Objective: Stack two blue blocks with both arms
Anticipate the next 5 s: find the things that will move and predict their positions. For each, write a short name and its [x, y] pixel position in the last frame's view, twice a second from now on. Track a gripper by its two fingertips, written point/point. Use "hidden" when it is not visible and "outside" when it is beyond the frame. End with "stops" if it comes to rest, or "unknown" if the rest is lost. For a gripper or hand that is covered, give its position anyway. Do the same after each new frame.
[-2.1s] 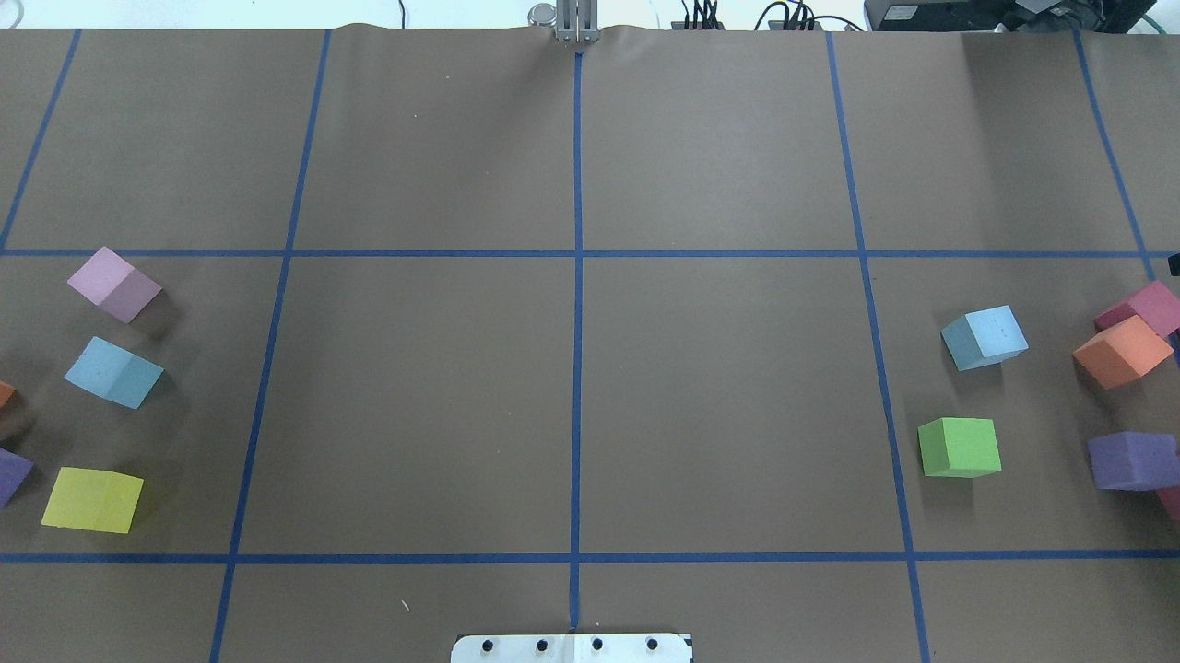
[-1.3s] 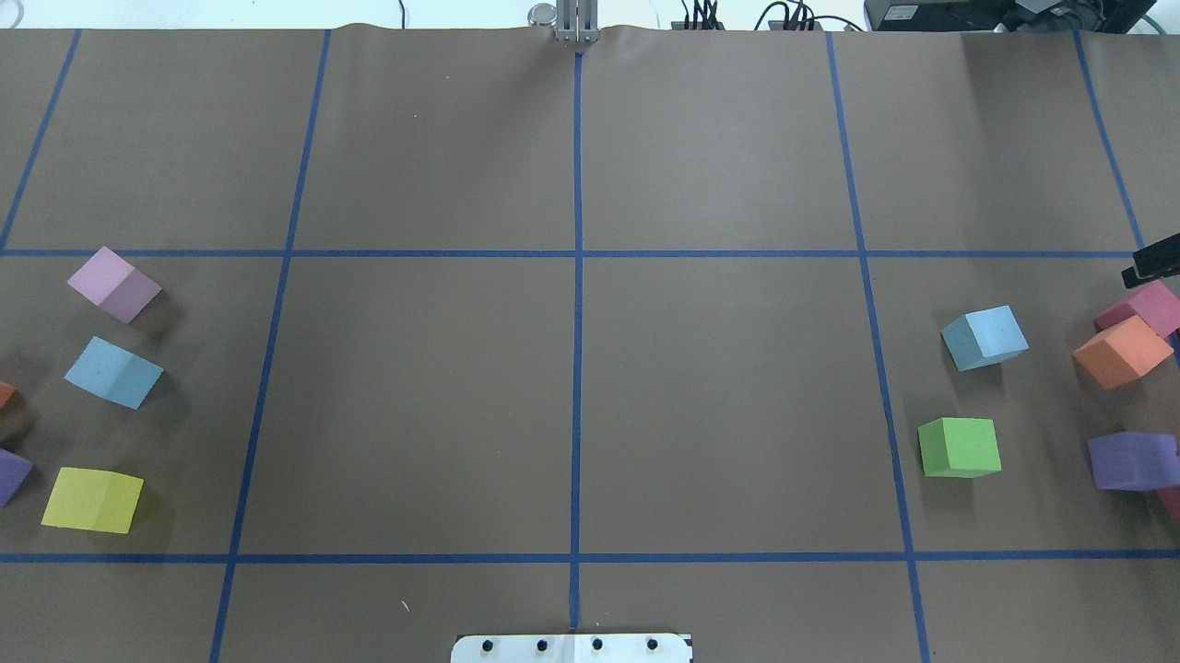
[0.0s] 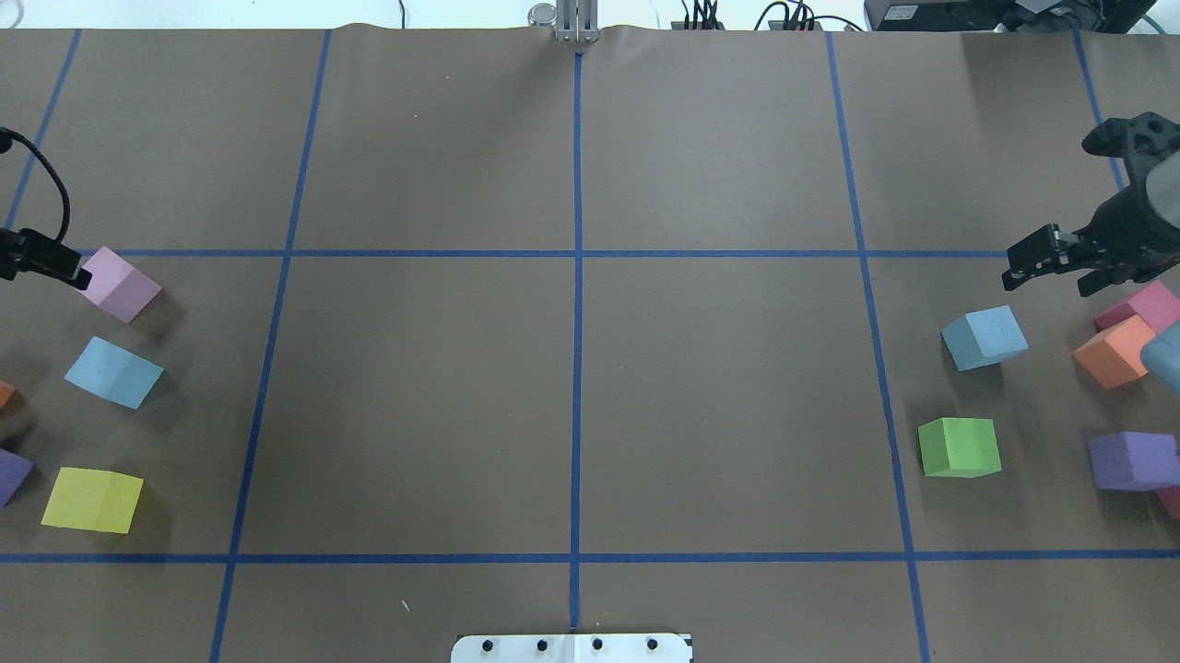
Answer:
robot's left gripper: [15, 271]/[83, 280] [26, 296]/[90, 309] [22, 311]/[84, 326] [23, 317]/[85, 333] [21, 320]/[83, 336] [20, 322]/[82, 337] [21, 322]/[83, 338] [30, 328]/[91, 345] [38, 343]/[98, 365] [51, 347]/[110, 373] [60, 349]/[118, 377]
robot's right gripper: [1008, 283]/[1079, 288] [984, 305]/[1054, 307] [970, 314]/[1037, 312] [969, 324]/[1033, 317] [964, 331]/[1027, 322] [964, 332]/[1027, 322] [962, 334]/[1024, 323] [960, 341]/[1020, 329] [956, 344]/[1016, 332] [950, 341]/[1005, 329] [950, 338]/[994, 328]

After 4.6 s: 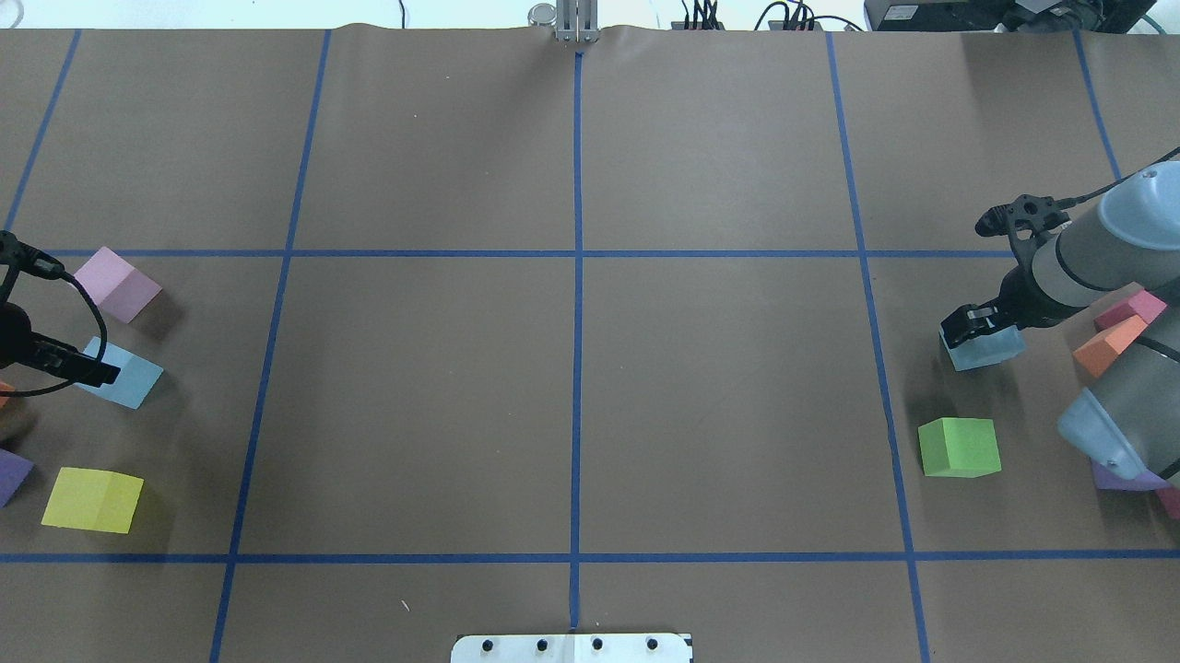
light blue block: [983, 337] [971, 334] [948, 320] [911, 295] [832, 303] [733, 326] [657, 328] [602, 313] [577, 309] stops
light blue block: [114, 372] [114, 372] [114, 372] [114, 372] [117, 372] [128, 376] [169, 351] [231, 310] [281, 279] [321, 262] [381, 257]
robot's left gripper: [53, 347]/[113, 374] [63, 351]/[121, 379] [70, 356]/[127, 384] [90, 353]/[139, 377] [100, 352]/[142, 373] [107, 357]/[148, 375] [137, 342]/[184, 354] [208, 293]/[262, 295] [261, 265]/[316, 260] [296, 254]/[351, 245] [347, 246]/[401, 235]
robot's right gripper: [949, 340]/[1003, 329] [948, 334]/[989, 325] [926, 318]/[964, 310] [886, 292]/[927, 284] [809, 297]/[851, 293] [710, 322]/[753, 321] [631, 325]/[674, 326] [581, 300]/[622, 302] [557, 300]/[597, 302] [550, 304]/[596, 305] [554, 266]/[622, 269]

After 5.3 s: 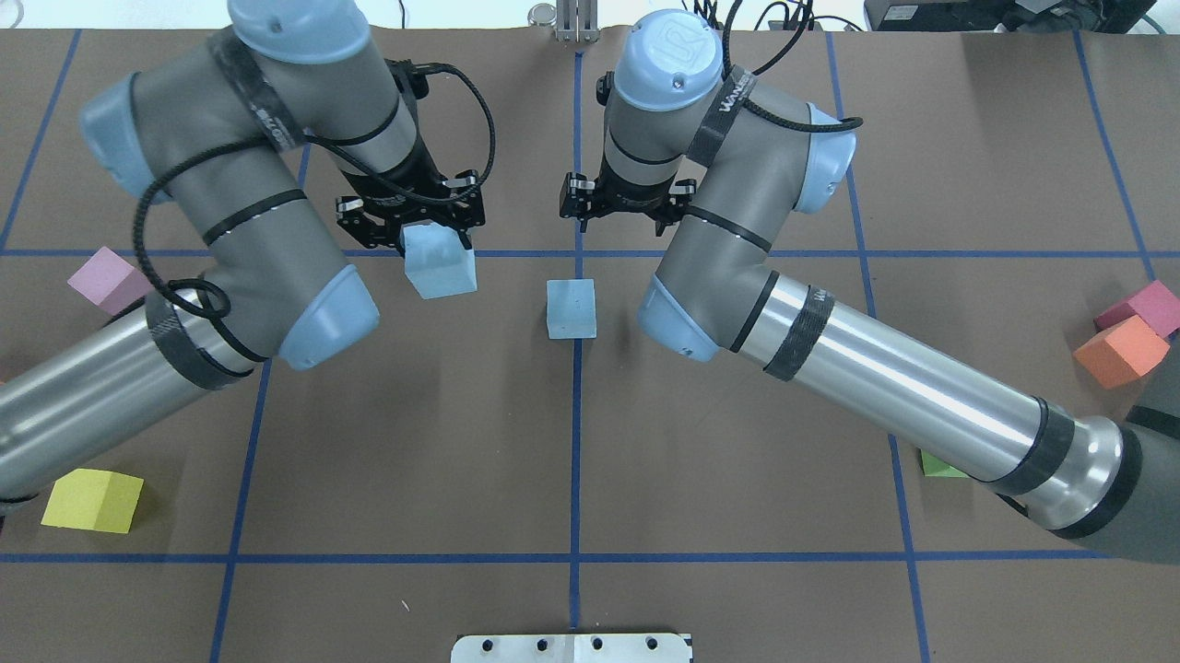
light blue block: [439, 260] [508, 277] [537, 282] [556, 283] stops
robot's left gripper: [409, 253]/[462, 242] [486, 270]/[538, 262] [512, 272]/[563, 266] [533, 270]/[583, 264] [537, 273]/[589, 267] [527, 261]/[599, 253] [447, 201]/[521, 198] [224, 134]/[296, 149] outside/[50, 145] outside outside
robot's right gripper: [586, 228]/[655, 231] [637, 213]/[705, 212] [652, 213]/[718, 212] [655, 215]/[721, 214] [655, 215]/[721, 214] [662, 200]/[728, 200] [757, 148]/[826, 156] [920, 172]/[992, 179] [1106, 235]/outside outside outside

